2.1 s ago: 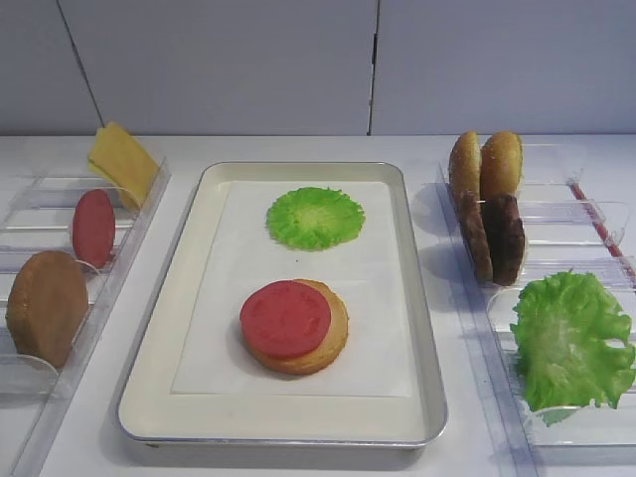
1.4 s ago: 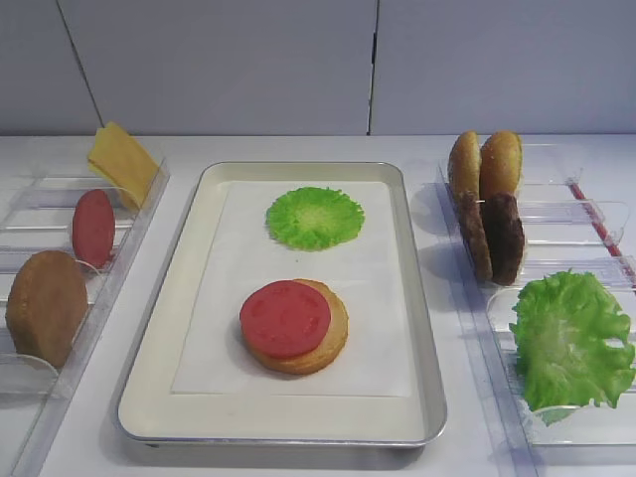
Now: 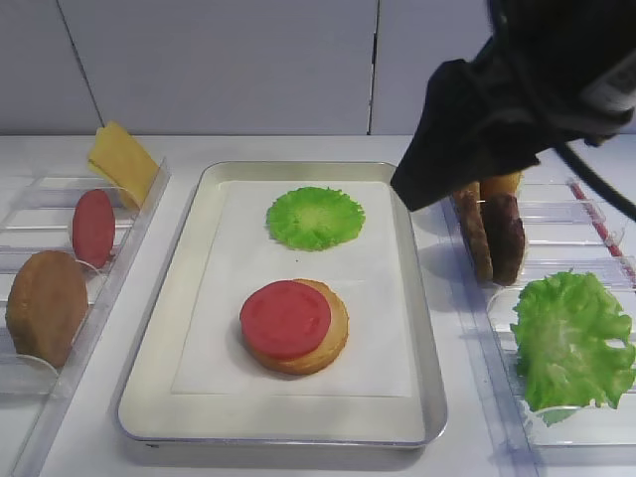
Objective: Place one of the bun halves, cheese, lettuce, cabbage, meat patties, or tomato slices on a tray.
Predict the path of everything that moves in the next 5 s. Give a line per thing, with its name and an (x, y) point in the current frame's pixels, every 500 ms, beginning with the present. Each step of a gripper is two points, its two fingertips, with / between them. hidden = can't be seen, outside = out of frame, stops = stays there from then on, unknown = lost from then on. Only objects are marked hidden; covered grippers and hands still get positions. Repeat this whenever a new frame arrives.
brown meat patty: (475, 236) (475, 236) (475, 236) (475, 236) (475, 236) (477, 236) (472, 217) (453, 168) (419, 125) (464, 225) (460, 288)
robot's right gripper: (406, 190)/(457, 166) (440, 181)/(489, 165) (443, 197)/(495, 180) (436, 218)/(485, 203) (447, 214)/(489, 204) (457, 221)/(487, 214) (467, 210)/(484, 206) (447, 145)/(465, 141) (411, 96)/(431, 91) (477, 167)/(501, 163) (463, 302)/(484, 300)

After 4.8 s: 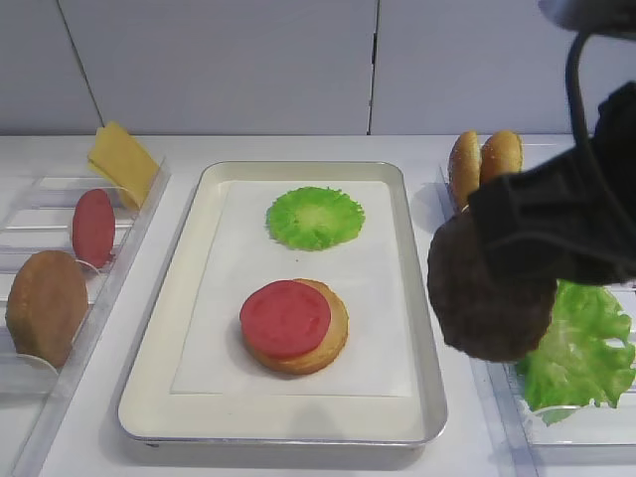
brown meat patty: (491, 284) (417, 292) (402, 270) (347, 268) (310, 278) (296, 288) (284, 298) (286, 296) (286, 299) (283, 292) (291, 288)
robot's right gripper: (494, 251)/(517, 249) (422, 278)/(442, 276) (428, 249)/(445, 251) (358, 249)/(369, 254) (324, 233)/(332, 242) (308, 255)/(315, 264) (307, 275)/(313, 283) (310, 272)/(317, 281) (311, 276)/(317, 285) (312, 273)/(318, 282) (318, 271)/(324, 280)

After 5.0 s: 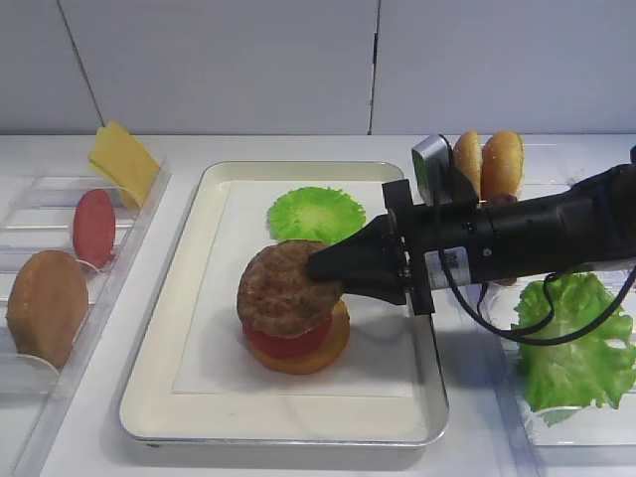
brown meat patty: (290, 287) (305, 298) (308, 301) (303, 298) (298, 291) (293, 298) (292, 300) (294, 304) (298, 308) (300, 311) (302, 315)
robot's right gripper: (318, 271)/(324, 280) (320, 268)/(326, 278) (328, 267)/(335, 277) (319, 276)/(326, 285) (317, 268)/(324, 277) (314, 271)/(321, 279) (314, 274)/(322, 282) (309, 271)/(323, 288) (309, 279)/(326, 295) (316, 270)/(335, 277) (338, 267)/(358, 268)

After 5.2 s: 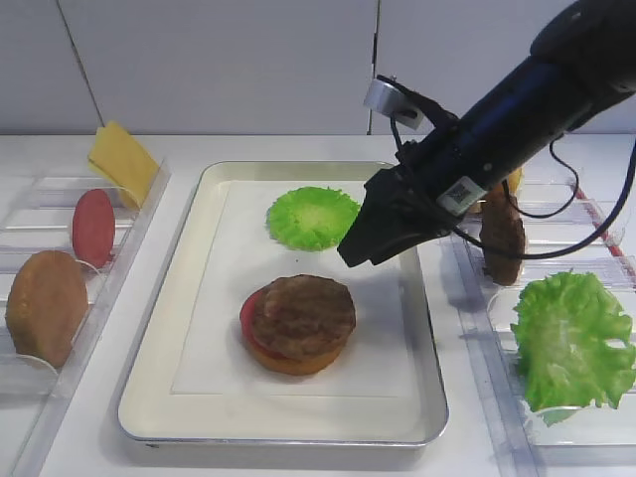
robot's right gripper: (348, 255)/(368, 254) (441, 195)/(466, 184) (516, 108)/(550, 93) outside outside stops

